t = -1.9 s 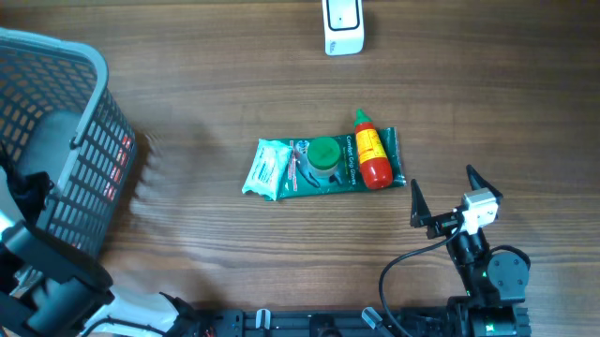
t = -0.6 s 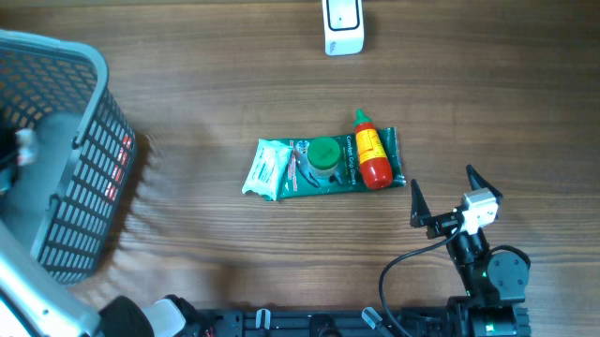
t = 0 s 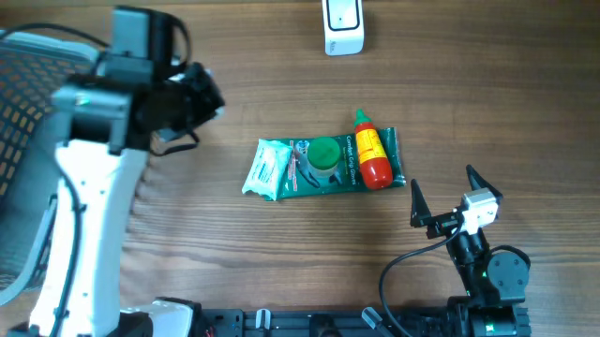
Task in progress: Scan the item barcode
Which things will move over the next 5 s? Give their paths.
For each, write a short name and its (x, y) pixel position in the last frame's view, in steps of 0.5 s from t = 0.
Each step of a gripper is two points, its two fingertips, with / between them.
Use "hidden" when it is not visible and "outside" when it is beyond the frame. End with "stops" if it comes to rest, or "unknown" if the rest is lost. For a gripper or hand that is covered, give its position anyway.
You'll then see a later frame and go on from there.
light teal wipes pack: (267, 168) (267, 168) (267, 169) (259, 174) (251, 177) stops
red stick sachet: hidden hidden (118, 168) (118, 168) (118, 168) (118, 168) (118, 168) (114, 171) (106, 170) stops
robot's left gripper: (214, 103)/(215, 103) (289, 137)/(289, 137) (279, 143)/(281, 142) (254, 180)/(293, 160) (117, 57)/(153, 6) (47, 153)/(1, 110) (101, 171)/(70, 151) (114, 184)/(87, 161) (73, 191)/(53, 158) (100, 178)/(97, 145) (103, 172)/(103, 172)

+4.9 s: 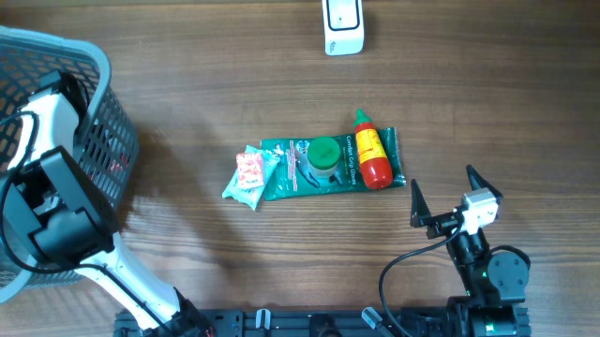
red stick sachet: (105, 168) (105, 169) (67, 147) (203, 112) (270, 147) (282, 154) (288, 154) stops
robot's left gripper: (104, 171)/(104, 171) (95, 182)/(95, 182) (38, 151)/(38, 151) (198, 97)/(199, 97) (278, 149)/(278, 149) (265, 139)/(309, 143) outside (57, 31)/(153, 30) outside/(103, 267) outside outside
robot's right gripper: (414, 180)/(465, 167) (414, 180)/(465, 167) (414, 180)/(465, 167) (414, 180)/(465, 167) (414, 180)/(465, 167) (414, 180)/(465, 167) (414, 180)/(465, 167) (414, 180)/(465, 167) (391, 194)/(403, 194) (378, 211)/(382, 215) (403, 171)/(429, 189)

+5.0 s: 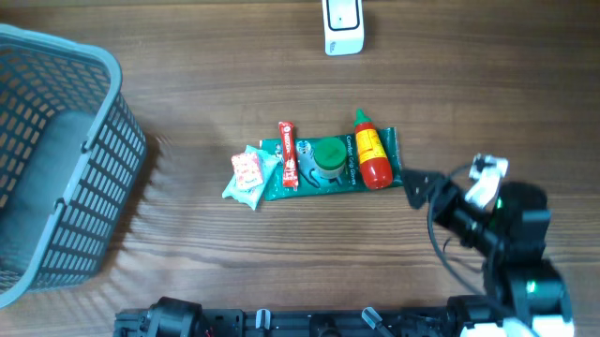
red sauce bottle with yellow label: (371, 152) (371, 152) (371, 152) (374, 156) (384, 147) (368, 151) (360, 153) (361, 135) (361, 92) (359, 48) (356, 13)
robot's left gripper: outside (21, 311)/(103, 300) (50, 317)/(124, 306) (50, 317)/(124, 306) (52, 318)/(125, 307) (62, 310)/(135, 305) (141, 202)/(199, 204) (166, 230)/(218, 236) stops
robot's right gripper: (403, 171)/(429, 189) (369, 138)/(410, 149) (362, 154)/(403, 155) (365, 173)/(389, 169) (374, 159)/(388, 166) (367, 171)/(370, 175) (361, 175)/(363, 176) (361, 174)/(363, 177) (364, 103)/(378, 94) (363, 36)/(388, 23) (353, 34)/(376, 21)

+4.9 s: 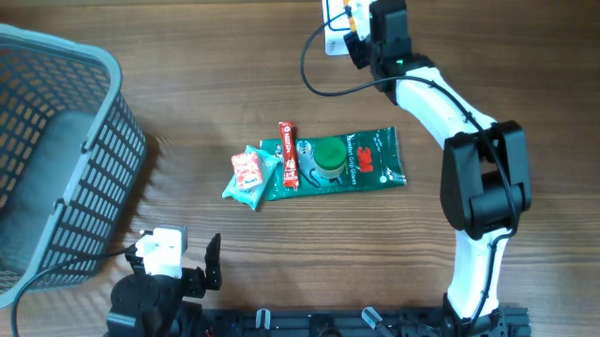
robot's right gripper: (353, 33)/(376, 21) (452, 44)/(479, 39) outside outside (367, 83)/(401, 118) (321, 132)/(339, 172) (319, 149)/(347, 159) (340, 131)/(385, 154) (329, 135)/(342, 177) (323, 150)/(348, 168) (331, 161)/(376, 147)

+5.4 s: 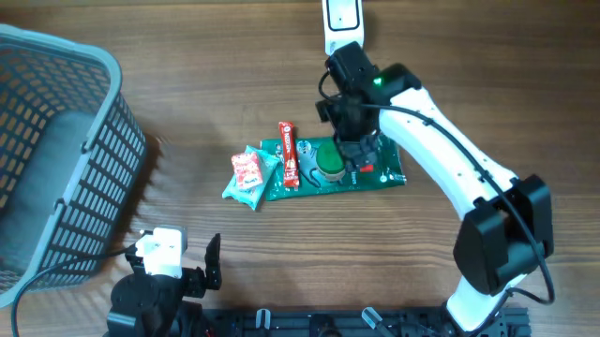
green 3M glove package: (332, 164) (327, 153) stops
small jar with green lid: (331, 161) (333, 162) (340, 178) (340, 183) (339, 185) (338, 185) (347, 185) (355, 206) (354, 208) hidden hidden
robot's right gripper: (328, 123)/(348, 165) (326, 143)/(338, 175) (335, 156)/(359, 186) (335, 163)/(367, 195) (330, 160)/(360, 193) (333, 168)/(361, 201) (335, 175)/(364, 196) (334, 203)/(372, 221) (329, 201)/(366, 220) (331, 130)/(368, 142) (313, 47)/(350, 50)

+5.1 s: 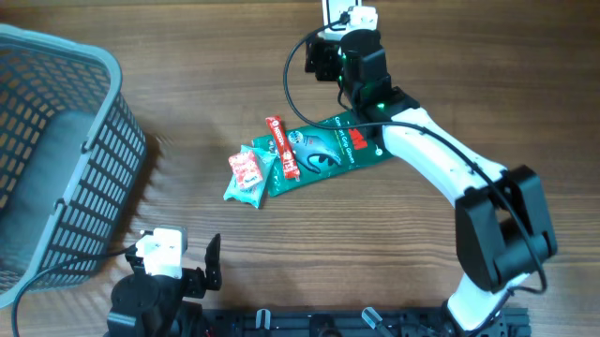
red stick sachet: (283, 148) (283, 148) (283, 148) (283, 148) (283, 148) (283, 148) (283, 148) (283, 148) (286, 149) (290, 151) (294, 154)
green 3M glove package: (326, 148) (326, 148) (326, 148) (326, 148) (326, 148) (326, 148) (326, 148) (326, 148) (330, 148) (337, 148) (342, 151)
robot's right gripper: (312, 34)/(349, 36) outside outside/(387, 1) (581, 72)/outside outside (506, 15)/(545, 47) (292, 124)/(329, 113) (265, 144)/(290, 126) (274, 153)/(293, 137) (281, 153)/(289, 146) (290, 159)/(291, 158)

